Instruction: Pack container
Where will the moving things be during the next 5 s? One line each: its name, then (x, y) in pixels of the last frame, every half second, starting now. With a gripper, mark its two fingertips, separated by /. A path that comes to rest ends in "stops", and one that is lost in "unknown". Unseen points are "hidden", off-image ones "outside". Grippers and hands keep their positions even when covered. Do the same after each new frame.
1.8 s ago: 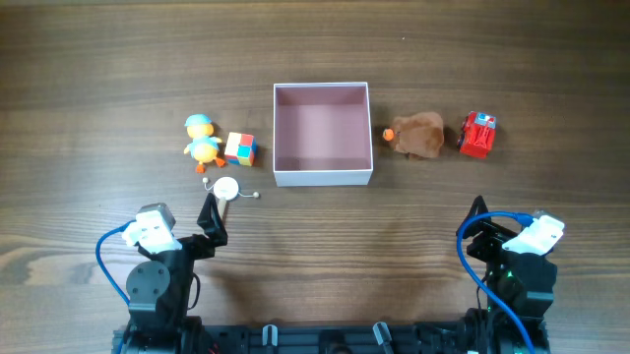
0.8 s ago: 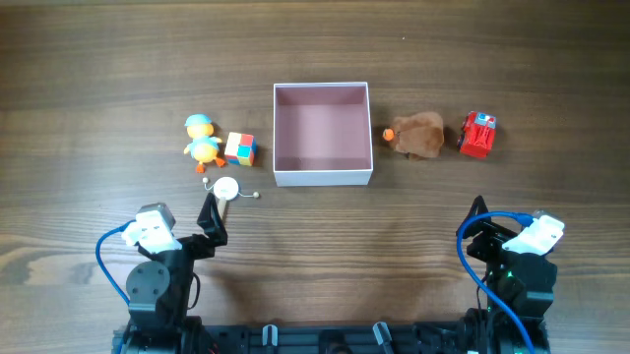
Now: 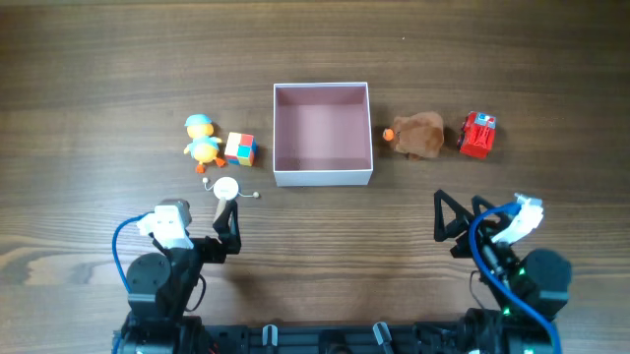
brown plush animal: (416, 135) (416, 135) (416, 135) (416, 135) (415, 135) (414, 137) (418, 141) (393, 113) (337, 102) (310, 116) (305, 130)
robot's left gripper: (188, 202)/(233, 201) (171, 158)/(220, 151) (165, 154)/(213, 141) (167, 159)/(214, 146) stops
robot's right gripper: (439, 192)/(473, 196) (445, 139)/(490, 145) (417, 112)/(467, 112) (405, 134)/(449, 136) (402, 130)/(445, 134) (399, 131)/(441, 136) (414, 139)/(420, 140) (413, 120)/(423, 122) (320, 102)/(331, 103) (305, 126)/(316, 127) (289, 130)/(317, 130)

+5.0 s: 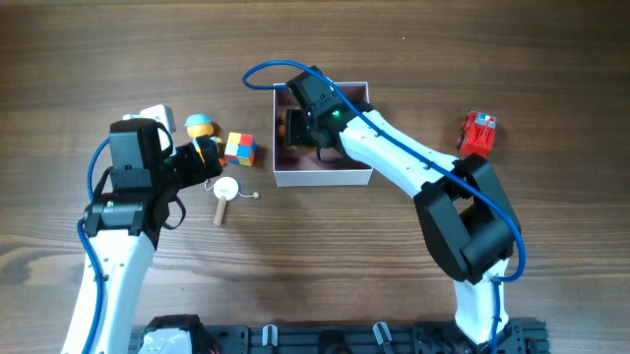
brown plush animal: (305, 130) (312, 122) (319, 115) (311, 117) stops
red toy truck: (477, 134) (477, 134) (477, 134) (477, 134) (477, 134) (477, 134) (476, 134) (437, 120) (374, 98) (355, 95) (353, 93)
robot's right gripper: (289, 130)/(317, 130) (296, 94)/(337, 87) (314, 94)/(350, 88) (354, 92)/(375, 91) (451, 91)/(483, 102) (467, 125)/(496, 137) (464, 139)/(483, 147) (442, 115)/(464, 120) (358, 112)/(381, 110) (346, 109)/(367, 109) (345, 107)/(367, 106)

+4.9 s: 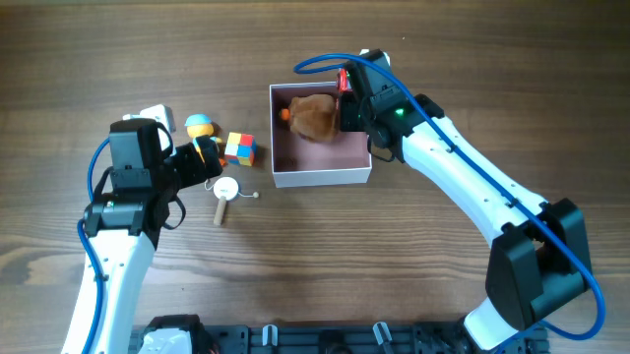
red toy truck: (353, 92) (351, 97) (349, 102) (347, 104) (346, 105) (349, 119) (350, 143) (350, 143) (350, 140) (351, 135) (356, 141)
robot's right gripper: (345, 107)/(367, 107) (346, 104)/(368, 103) (340, 108)/(362, 106) (339, 121)/(360, 119) (338, 116)/(359, 114) (335, 121)/(368, 118) (344, 102)/(379, 96) (358, 125)/(358, 125) (347, 129)/(347, 129) (340, 115)/(340, 115) (355, 103)/(356, 103)

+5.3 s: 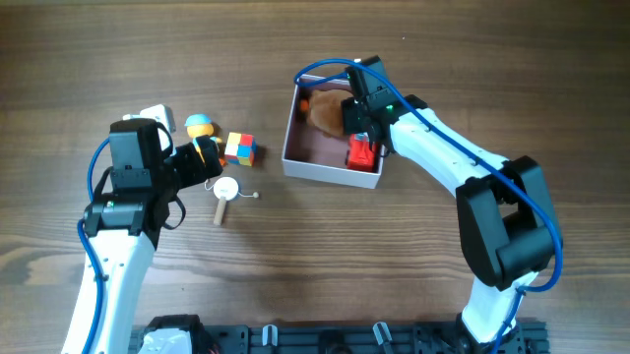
white box with pink interior: (337, 131) (338, 132) (339, 132) (339, 132) (339, 132) (339, 132) (339, 132) (339, 132) (339, 132) (345, 132) (350, 133)
red toy truck: (362, 150) (364, 150) (364, 150) (364, 150) hidden hidden hidden hidden (369, 121) (372, 120) hidden
robot's right gripper: (355, 111)/(365, 109) (359, 85)/(369, 83) (369, 146)/(369, 146) (363, 154)/(363, 154) (357, 162)/(357, 162) (363, 149)/(363, 149) (362, 115)/(376, 114) (323, 139)/(324, 139) (277, 138)/(277, 137) (283, 151)/(284, 151) (288, 144)/(290, 144)

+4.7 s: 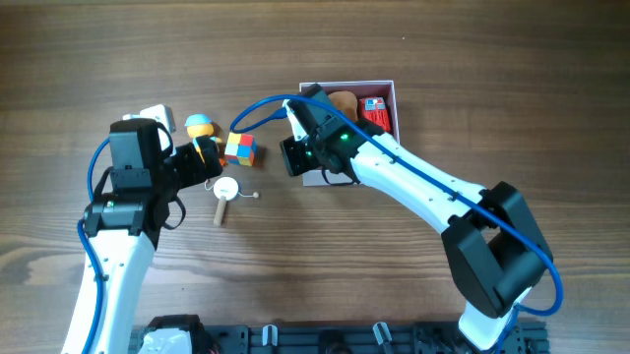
robot's left gripper: (167, 159)/(214, 146) (167, 159)/(214, 146) (175, 166)/(220, 152) (189, 183)/(232, 168) (186, 128)/(231, 117) (208, 129)/(245, 130) (228, 141)/(259, 147) (226, 142)/(257, 147) (227, 147)/(256, 151) (231, 155)/(251, 158) (275, 120)/(297, 126)
robot's right gripper: (289, 154)/(289, 154) (297, 115)/(312, 107) (468, 104)/(519, 116) (516, 120)/(560, 154) (501, 127)/(543, 159) (506, 110)/(547, 142) stops

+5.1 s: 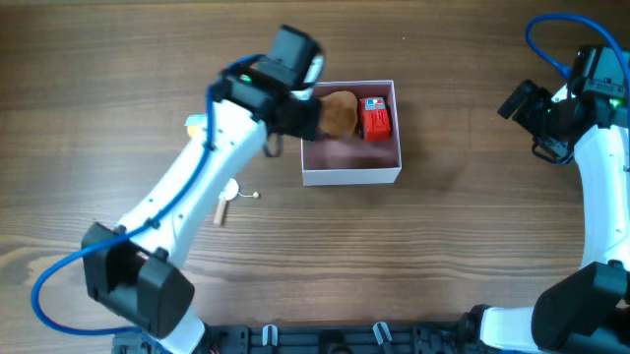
yellow toy duck with blue hat: (204, 143) (204, 143) (204, 143) (204, 143) (204, 143) (204, 143) (204, 143) (204, 143) (215, 132) (233, 114) (251, 96)
robot's left gripper: (298, 113)/(320, 119) (354, 131)/(377, 131) (369, 158)/(391, 158) (369, 157)/(393, 157) (368, 157)/(396, 157) (295, 122)/(342, 124) (187, 139)/(227, 126) (197, 159)/(230, 147) (200, 155)/(212, 152) (203, 161)/(203, 161) (255, 119)/(256, 119)

